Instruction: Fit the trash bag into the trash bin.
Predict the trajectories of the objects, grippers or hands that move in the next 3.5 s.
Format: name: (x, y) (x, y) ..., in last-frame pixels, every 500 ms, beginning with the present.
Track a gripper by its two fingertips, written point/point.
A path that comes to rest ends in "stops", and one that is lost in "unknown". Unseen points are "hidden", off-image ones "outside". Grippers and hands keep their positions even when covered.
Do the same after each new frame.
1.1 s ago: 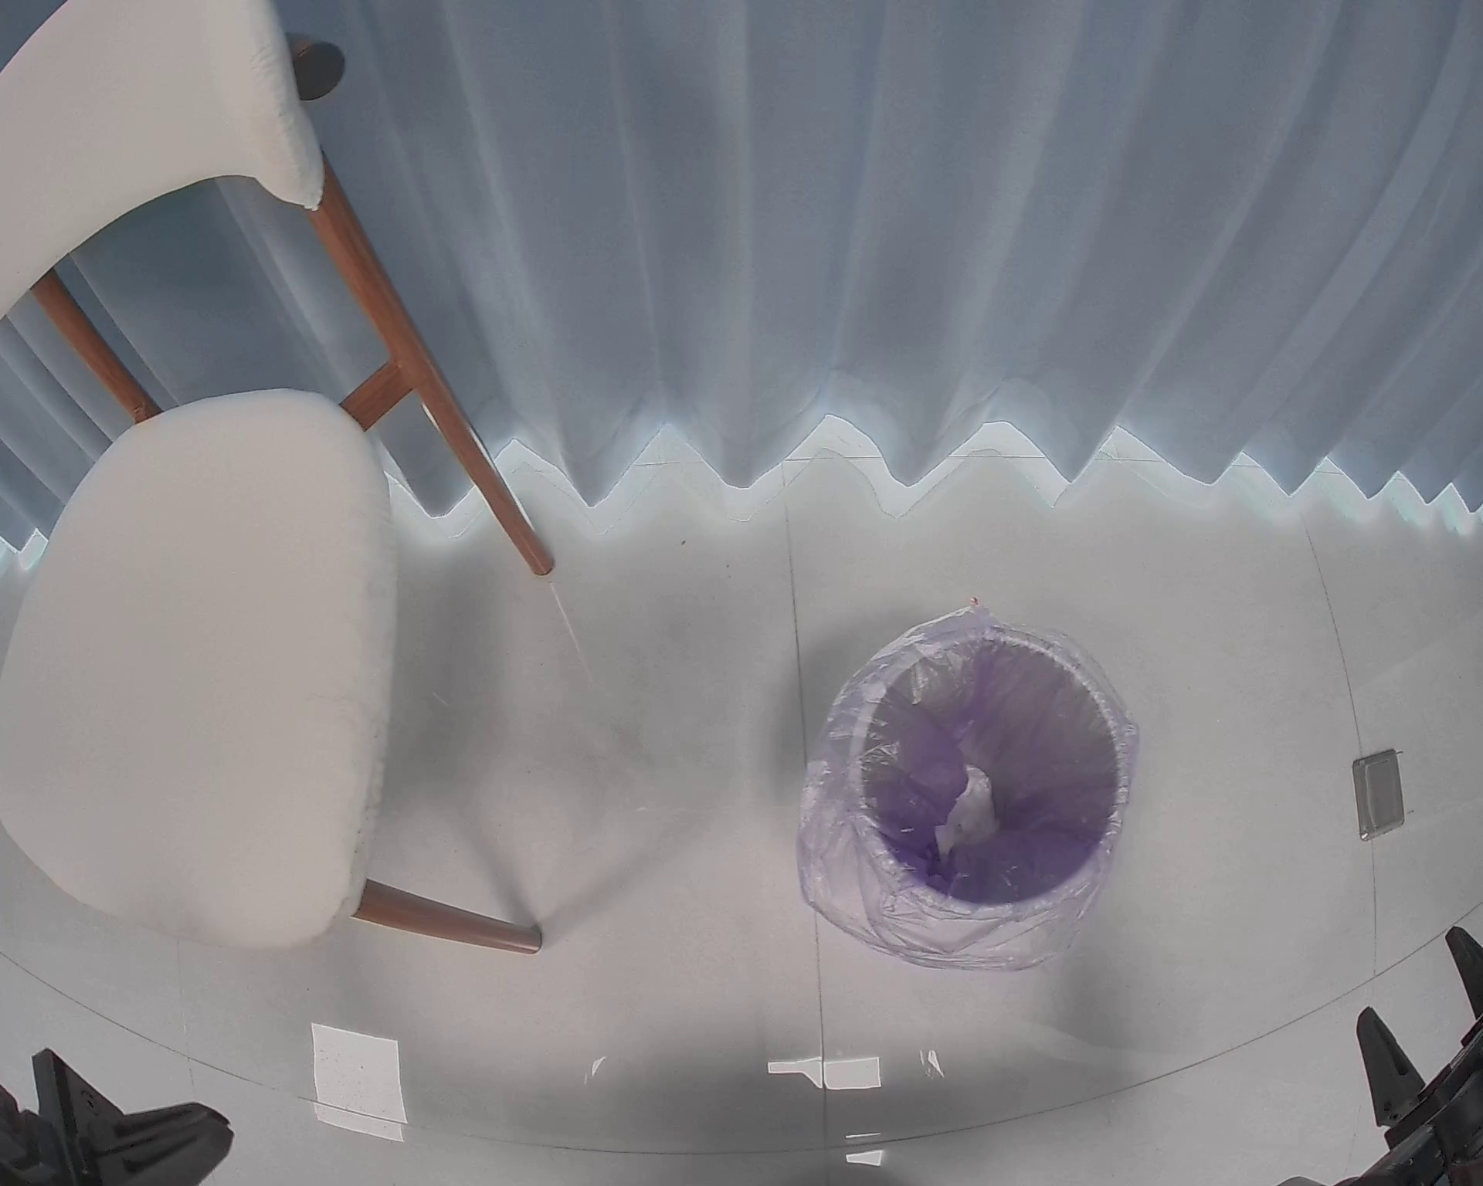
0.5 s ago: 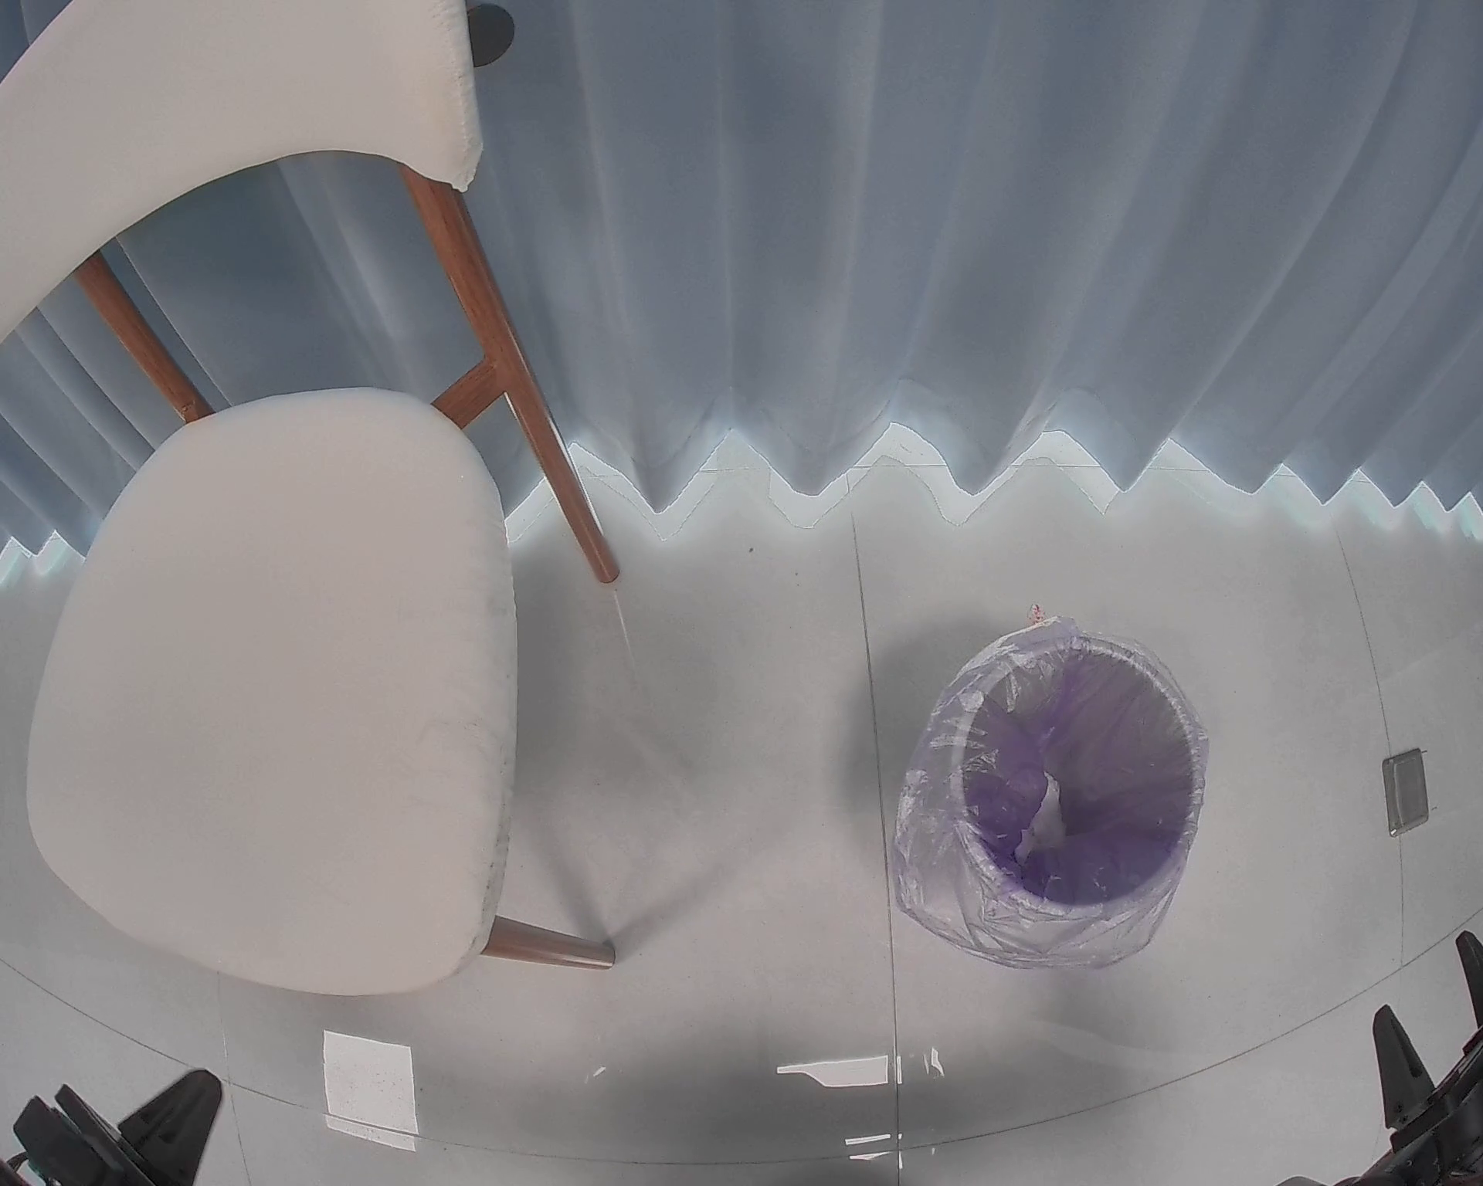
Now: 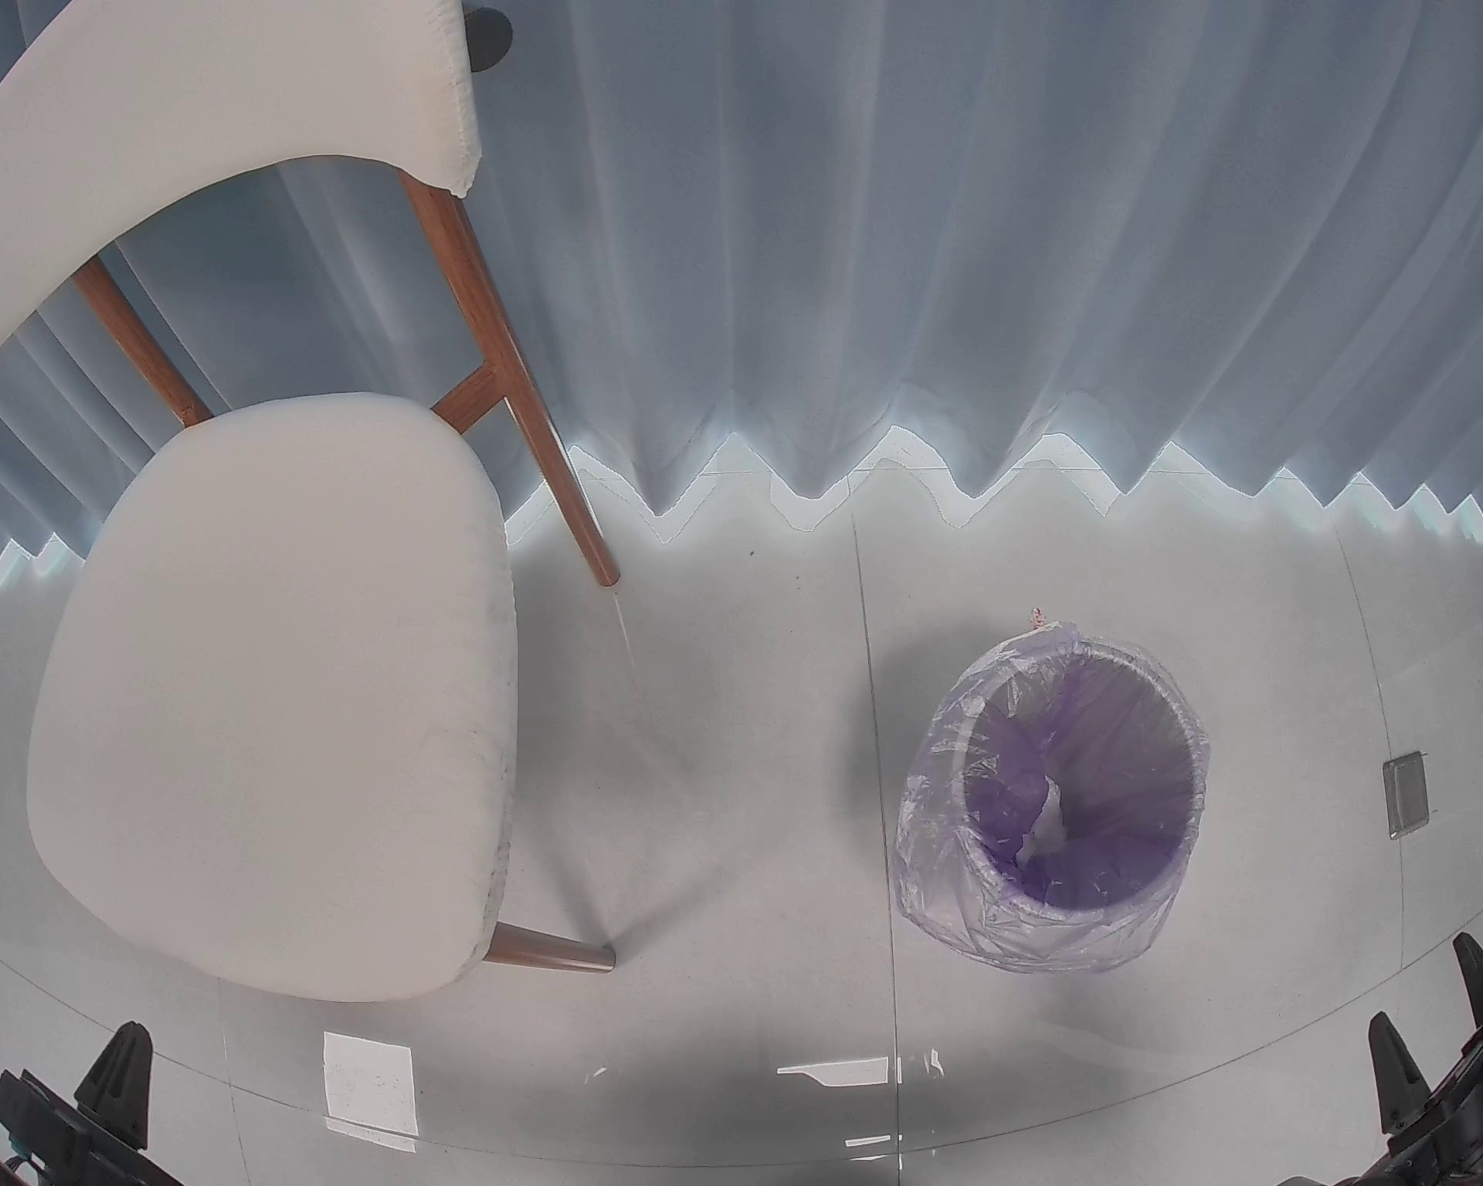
robot's left gripper: (139, 1028)/(144, 1031) (99, 1013)/(104, 1014) (125, 1031)/(131, 1033) (126, 1032)/(131, 1033) (162, 1051)/(168, 1055) (149, 1047)/(155, 1050) stops

